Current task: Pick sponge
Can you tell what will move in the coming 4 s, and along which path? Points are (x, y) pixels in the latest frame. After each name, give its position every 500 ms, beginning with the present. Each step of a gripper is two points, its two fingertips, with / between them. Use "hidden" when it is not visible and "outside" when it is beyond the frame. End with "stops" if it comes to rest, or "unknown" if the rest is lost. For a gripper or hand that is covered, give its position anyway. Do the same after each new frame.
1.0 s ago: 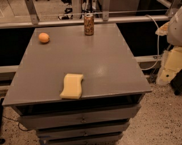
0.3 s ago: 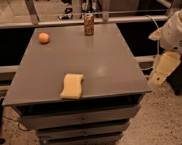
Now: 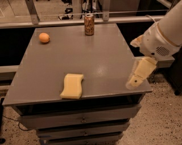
yellow sponge: (72, 86) (72, 86) (72, 86) (72, 86) (72, 86) (72, 87) (73, 89) (76, 90) (81, 78)
robot gripper: (130, 88)/(131, 44) (98, 88)/(103, 47) (71, 93)/(78, 51) (61, 105)/(69, 59) (59, 113)/(67, 67) (62, 112)/(70, 72) (63, 103)/(69, 76) (67, 100)/(71, 79) (72, 86)/(75, 68)

